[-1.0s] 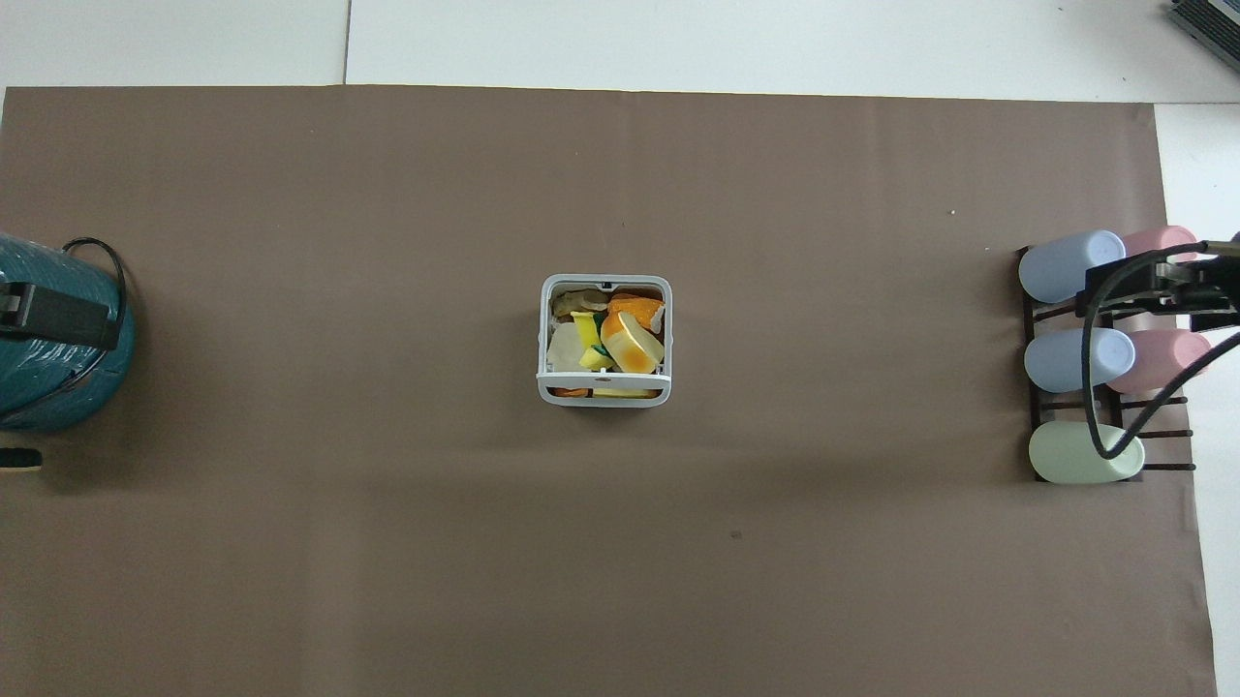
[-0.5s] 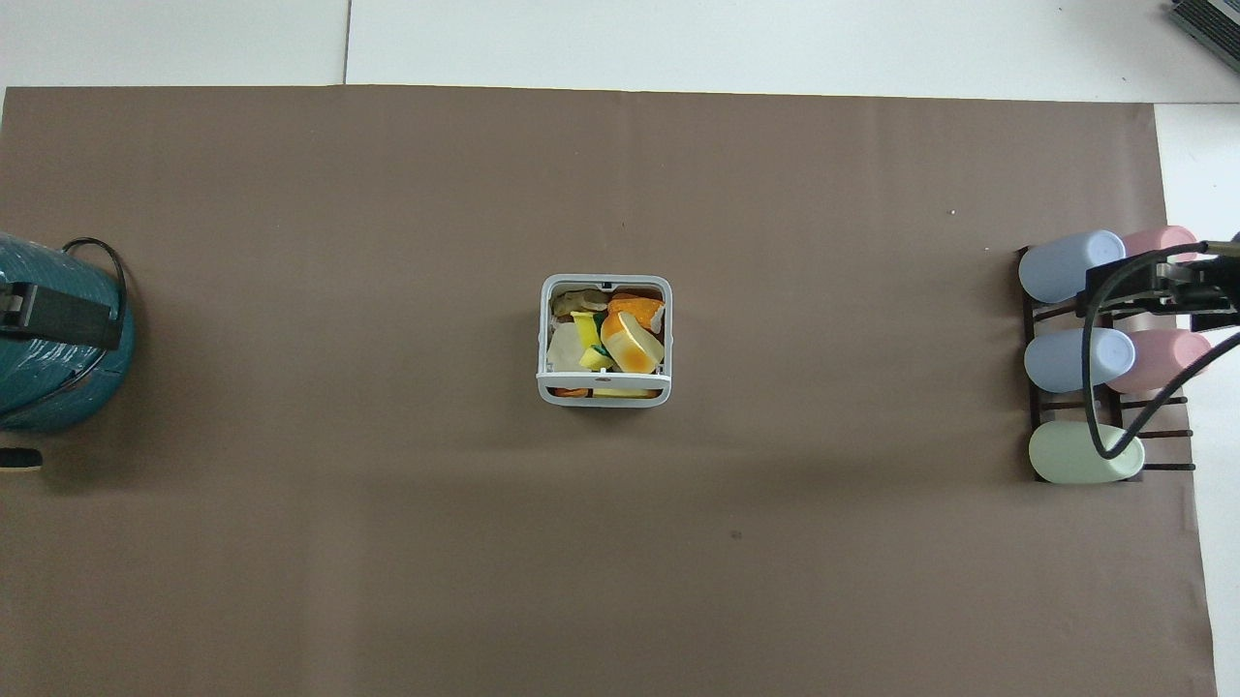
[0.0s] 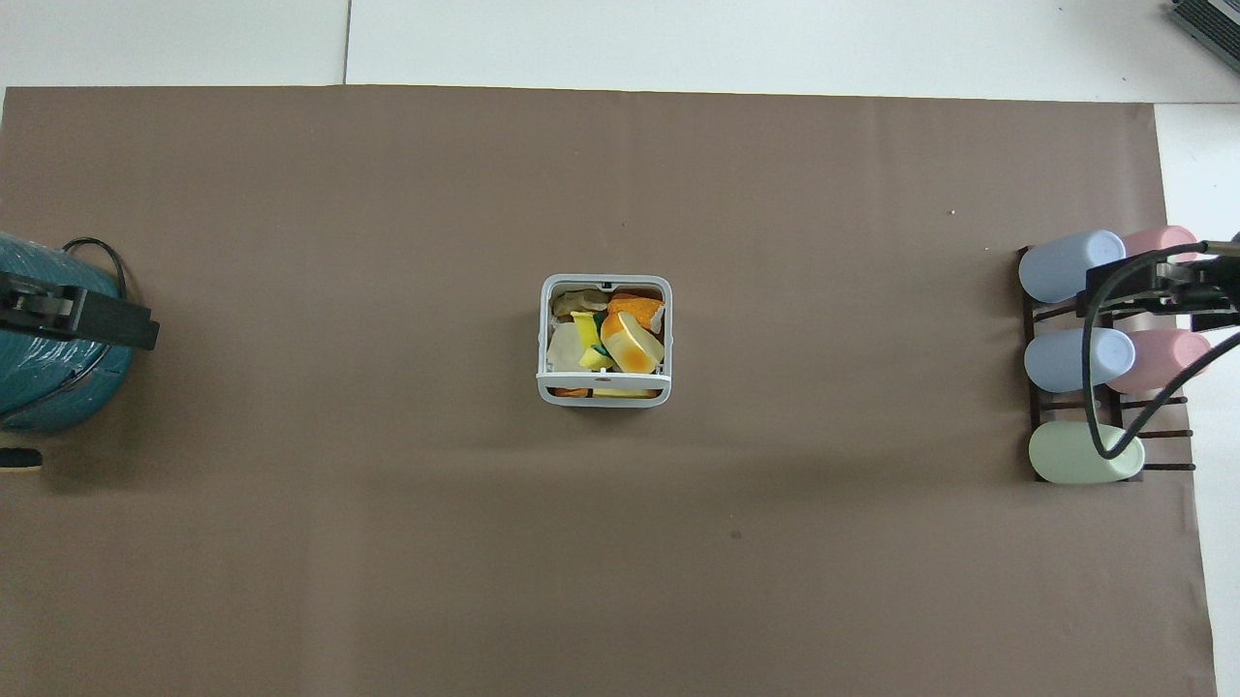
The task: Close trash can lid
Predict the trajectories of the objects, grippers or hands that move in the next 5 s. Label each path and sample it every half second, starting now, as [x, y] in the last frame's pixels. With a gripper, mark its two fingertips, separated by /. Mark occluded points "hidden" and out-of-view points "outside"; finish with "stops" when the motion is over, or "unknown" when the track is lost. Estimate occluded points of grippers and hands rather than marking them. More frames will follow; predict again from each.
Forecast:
white trash can lid: [604, 383] [604, 383] [604, 383] hidden hidden [604, 378] [604, 359] [604, 344] stops
robot's left gripper: [140, 333]/[27, 318] [287, 338]/[261, 330] [448, 364]/[446, 364] [565, 412]/[564, 412] [626, 428]/[624, 427] [609, 369]/[608, 368] [608, 331]/[607, 331] [607, 307]/[606, 306] [612, 295]/[611, 295] [608, 302]/[607, 302] [543, 323]/[524, 321]

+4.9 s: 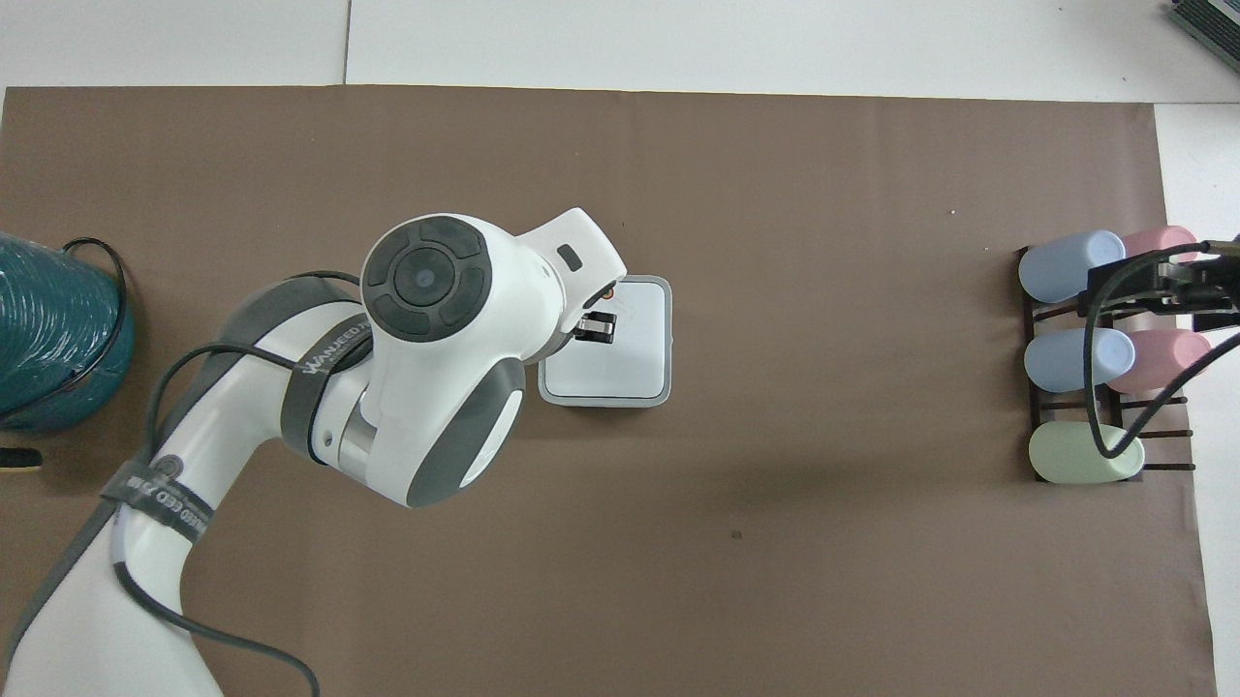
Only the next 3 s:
robot's left gripper: [575, 322]/[567, 321] [458, 318]/[389, 315] [284, 321]/[187, 320] [132, 318]/[25, 318] [42, 333]/outside [65, 356]/outside [86, 366]/outside

